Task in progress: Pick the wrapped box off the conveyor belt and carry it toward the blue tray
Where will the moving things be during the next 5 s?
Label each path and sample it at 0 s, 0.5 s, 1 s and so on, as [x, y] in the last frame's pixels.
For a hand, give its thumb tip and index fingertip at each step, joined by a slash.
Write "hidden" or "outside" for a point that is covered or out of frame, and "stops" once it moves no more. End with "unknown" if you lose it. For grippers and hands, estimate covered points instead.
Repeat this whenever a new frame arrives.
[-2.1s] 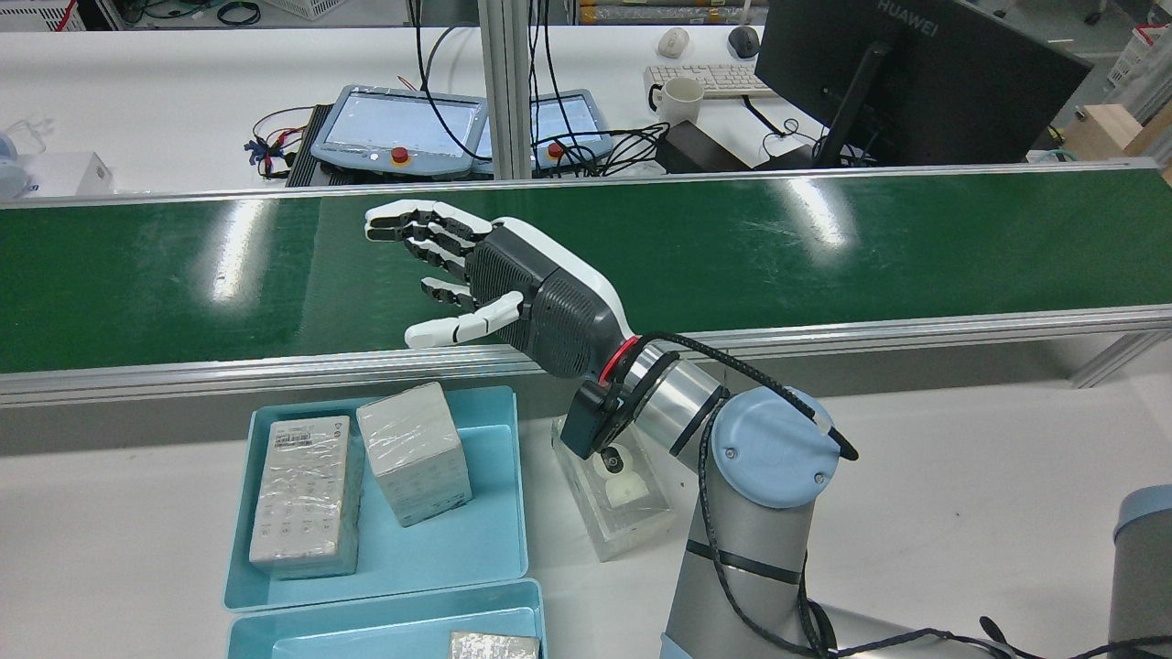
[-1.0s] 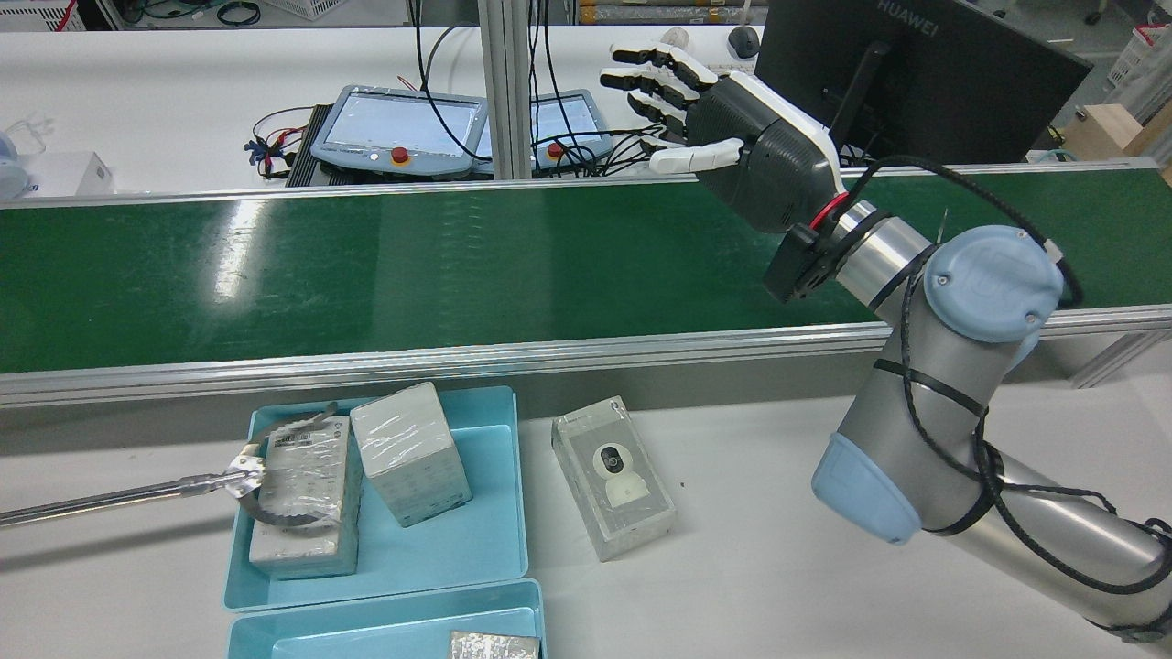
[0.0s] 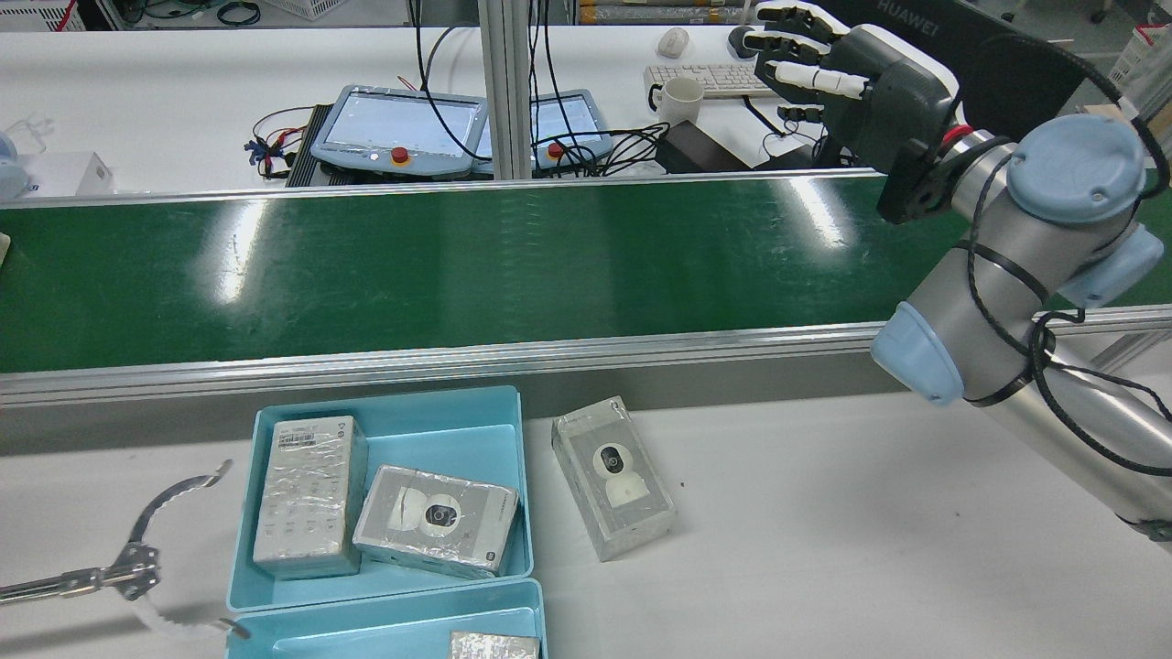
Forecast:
white wrapped box: [0, 249] [7, 237] [14, 225] [34, 219] [62, 216] [85, 214] [126, 212] [169, 211] [203, 210] [240, 208] [276, 206]
wrapped box with camera picture: [436, 522] [433, 515] [388, 496] hidden hidden hidden hidden hidden hidden hidden hidden
wrapped box with printed icons: [310, 496] [314, 496] [294, 496] [274, 497] stops
blue tray: [385, 496] [385, 496] [369, 497] [353, 499] stops
metal reach grabber tool: [121, 573] [222, 503] [205, 508] hidden hidden hidden hidden hidden hidden hidden [452, 654]
black and white robot hand: [771, 71]/[751, 9] [696, 92]/[687, 20] [659, 101]/[650, 23] [658, 113]/[644, 25] [657, 136]/[636, 35] [645, 150]/[619, 52] [634, 165]/[607, 70] [632, 169]/[604, 75] [630, 171]/[603, 80] stops

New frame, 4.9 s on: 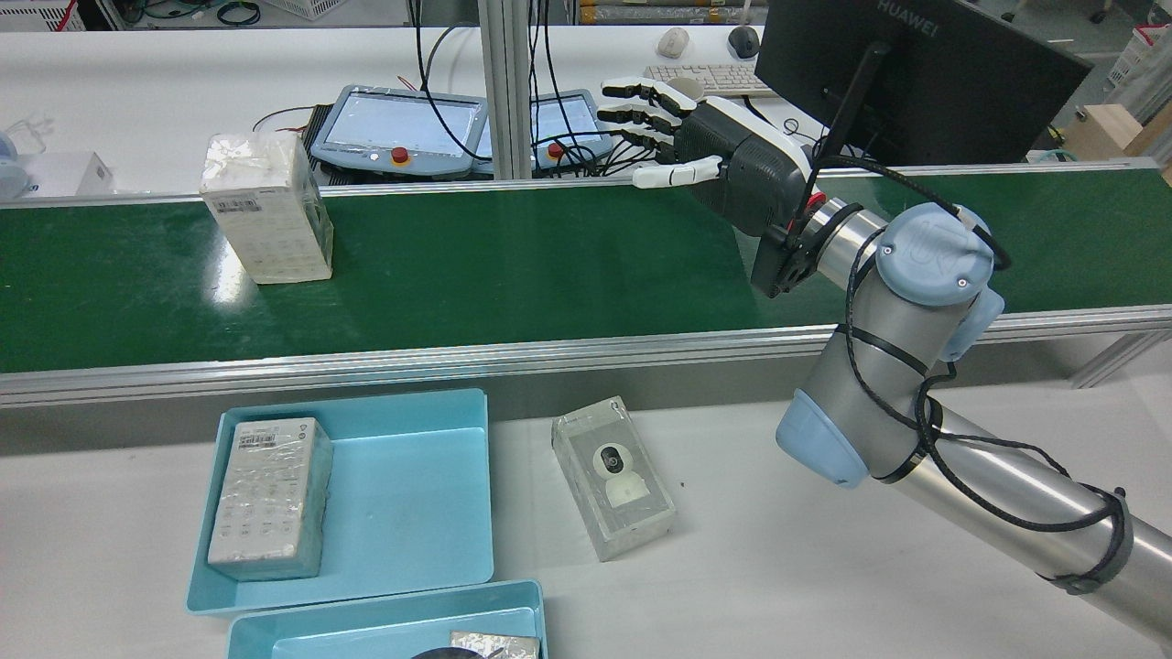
white wrapped box: [267, 207] [302, 205] [341, 203] [370, 203] [405, 202] [442, 200] [488, 198] [525, 198] [552, 196] [582, 194] [595, 192]
shiny wrapped box: [494, 646] [498, 648] [498, 648] [498, 648] [472, 646] [438, 643] [436, 645] hidden hidden hidden hidden
metal reach grabber tool: [452, 654] hidden hidden hidden hidden hidden [238, 650] hidden hidden hidden hidden
black and white robot hand: [634, 178]/[603, 88] [634, 181]/[604, 90] [630, 178]/[604, 86] [627, 170]/[603, 85] [620, 170]/[598, 88] [612, 173]/[591, 94] [602, 174]/[581, 98] [589, 187]/[572, 105] [586, 205]/[574, 103] [584, 205]/[572, 117] [592, 170]/[589, 111]

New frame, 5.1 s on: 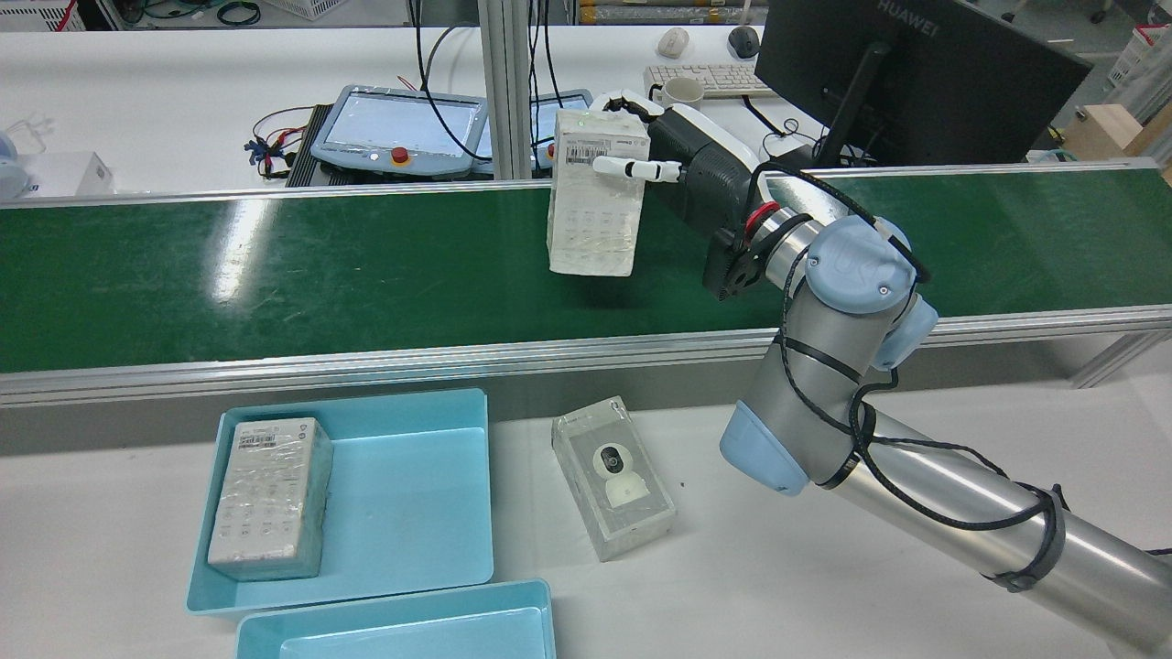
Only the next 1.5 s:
white wrapped box: [597, 192] [533, 237] [468, 282] [414, 320]
black and white robot hand: [593, 165]/[592, 110] [531, 230]/[523, 154] [470, 295]/[454, 197] [418, 350]/[396, 234]

